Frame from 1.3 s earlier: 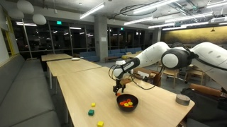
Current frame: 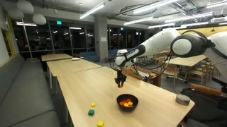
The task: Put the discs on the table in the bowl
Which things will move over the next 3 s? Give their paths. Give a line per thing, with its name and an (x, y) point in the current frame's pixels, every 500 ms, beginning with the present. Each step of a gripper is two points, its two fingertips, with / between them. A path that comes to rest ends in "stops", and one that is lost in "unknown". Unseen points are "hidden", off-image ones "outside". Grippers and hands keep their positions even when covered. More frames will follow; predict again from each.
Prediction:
orange disc: (121, 86) (122, 90) (128, 98) (128, 100) stops
gripper: (122, 86)/(119, 87) (122, 90)/(120, 91) (128, 98)/(126, 98) (133, 95)/(129, 96) (140, 83)/(135, 87) (147, 80)/(140, 85) (160, 80)/(152, 85)

